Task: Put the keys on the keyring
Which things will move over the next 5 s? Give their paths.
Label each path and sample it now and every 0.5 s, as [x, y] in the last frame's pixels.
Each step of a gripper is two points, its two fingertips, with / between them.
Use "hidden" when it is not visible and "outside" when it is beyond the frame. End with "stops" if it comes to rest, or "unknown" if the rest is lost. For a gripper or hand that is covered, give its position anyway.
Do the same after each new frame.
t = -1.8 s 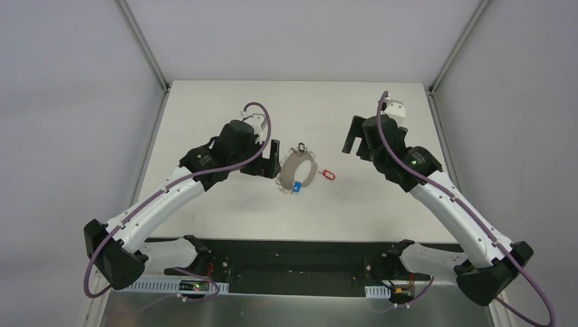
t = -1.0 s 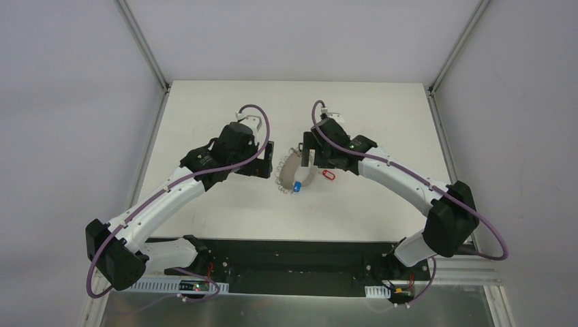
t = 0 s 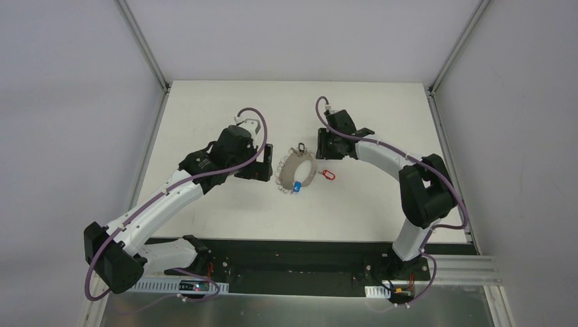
metal keyring plate with rings and key tags: [297, 170] [297, 170] [297, 170] [297, 170] [296, 170] [291, 168] [288, 168] [294, 178] [298, 188] [294, 192] [289, 197]
robot's left gripper: [245, 167]/[271, 173] [246, 168]/[272, 174] [246, 168]/[273, 174] [248, 169]/[274, 175] [248, 169]/[274, 175] [248, 169]/[274, 175] [252, 169]/[277, 176] [254, 166]/[276, 177] [265, 166]/[284, 179] [283, 168]/[289, 175] [291, 167]/[293, 174]
robot's right gripper: [317, 157]/[325, 157] [315, 157]/[322, 156] [312, 154]/[319, 154] [310, 155]/[314, 155] [311, 155]/[313, 155] [310, 157]/[310, 157] [301, 158]/[302, 158] [307, 165]/[308, 165] [309, 171]/[309, 171] [305, 179]/[305, 179] [298, 178]/[298, 178]

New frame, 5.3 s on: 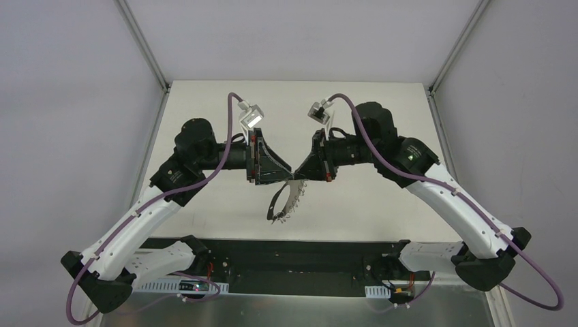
metal keyring plate with rings and key tags: [286, 200] [289, 201] [293, 202] [292, 198] [292, 196] [291, 196] [288, 194] [286, 203] [287, 201] [287, 189] [287, 184]
robot's left gripper: [292, 169]/[294, 175] [293, 172]/[293, 175] [293, 173]/[293, 174] [293, 171]/[293, 172] [294, 171]/[294, 171] [292, 172]/[292, 173] [292, 174]/[292, 175] [290, 183]/[290, 184] [290, 180]/[290, 180] [289, 161]/[289, 161] [285, 156]/[285, 156]
robot's right gripper: [294, 176]/[294, 176] [293, 174]/[293, 174] [293, 175]/[293, 175] [305, 182]/[308, 173] [300, 181]/[304, 173] [297, 176]/[301, 168] [303, 182]/[309, 170] [306, 189]/[309, 168] [302, 188]/[303, 171] [292, 170]/[296, 163] [287, 159]/[292, 155]

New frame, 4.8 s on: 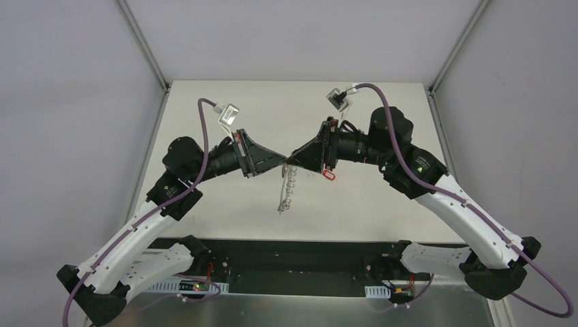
metal keyring plate with rings and key tags: [287, 185] [286, 182] [286, 183] [287, 197] [287, 201] [286, 204] [281, 209] [277, 213] [273, 208] [282, 208] [291, 188]
robot's left gripper: [287, 157]/[287, 158] [285, 155]/[285, 155] [286, 160]/[286, 160] [289, 175]/[289, 176] [290, 180]/[290, 180] [291, 181]/[291, 181] [288, 183]/[288, 183] [287, 184]/[287, 185] [285, 182]/[285, 182] [278, 159]/[280, 170] [282, 157]/[283, 167]
robot's right gripper: [287, 159]/[291, 155] [286, 163]/[291, 158] [290, 171]/[294, 165] [301, 181]/[304, 170] [298, 187]/[299, 177] [290, 186]/[290, 177] [287, 190]/[288, 183] [286, 189]/[286, 187] [285, 187]/[285, 187] [289, 187]/[289, 187] [292, 170]/[292, 170]

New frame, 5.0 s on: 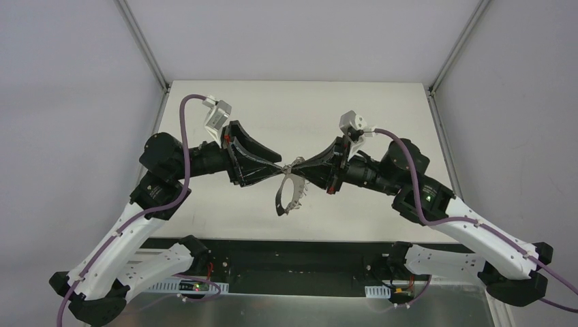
robot's left gripper: [282, 157]/[283, 168] [282, 160]/[282, 168] [275, 164]/[276, 170] [284, 163]/[284, 168] [287, 160]/[287, 164] [288, 154]/[287, 159] [297, 149]/[296, 154] [293, 152]/[291, 156] [293, 156]/[290, 162] stops
robot's right gripper: [291, 168]/[291, 168] [290, 159]/[290, 159] [291, 157]/[291, 157] [291, 157]/[291, 157] [291, 157]/[291, 157] [294, 161]/[294, 161] [298, 161]/[298, 161] [300, 160]/[300, 160] [300, 159]/[300, 159] [302, 161]/[302, 161] [297, 163]/[297, 162]

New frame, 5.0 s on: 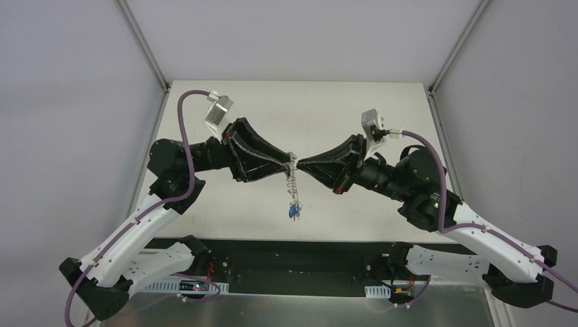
metal keyring plate with rings and key tags: [293, 184] [292, 187] [290, 186] [289, 185] [290, 188] [292, 191] [286, 196] [282, 208] stops
robot's left gripper: [290, 157]/[287, 164] [290, 157]/[288, 163] [290, 159]/[288, 163] [290, 161]/[289, 163] [291, 162]/[291, 163] [292, 166]/[292, 166] [292, 176]/[291, 176] [286, 189]/[286, 190] stops
robot's right gripper: [297, 163]/[297, 162] [296, 162]/[296, 162] [297, 161]/[297, 161] [296, 158]/[296, 158] [297, 162]/[297, 162] [301, 173]/[302, 169] [307, 181]/[309, 170] [298, 195]/[299, 184] [290, 193]/[290, 182] [288, 194]/[289, 184] [288, 195]/[288, 190]

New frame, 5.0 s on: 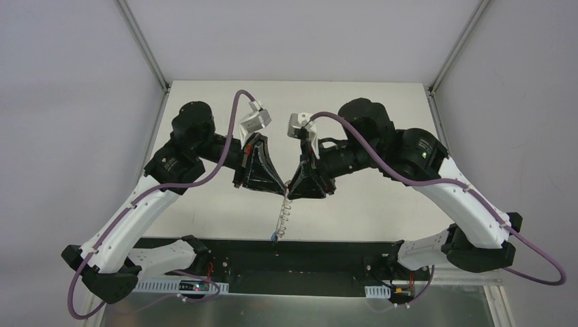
metal keyring plate with rings and key tags: [284, 210] [285, 211] [297, 203] [287, 191] [292, 186] [290, 183] [291, 183] [289, 184] [286, 185] stops
robot's left gripper: [287, 191]/[287, 191] [287, 190]/[287, 191] [277, 177]/[273, 190] [287, 168]/[285, 178] [281, 168]/[279, 178] stops
robot's right gripper: [288, 195]/[288, 189] [288, 193]/[288, 193] [297, 185]/[297, 185] [290, 172]/[290, 172] [294, 165]/[294, 165] [289, 166]/[289, 166] [288, 166]/[288, 166] [288, 166]/[288, 166] [287, 167]/[287, 166] [283, 169]/[283, 169] [283, 171]/[283, 171]

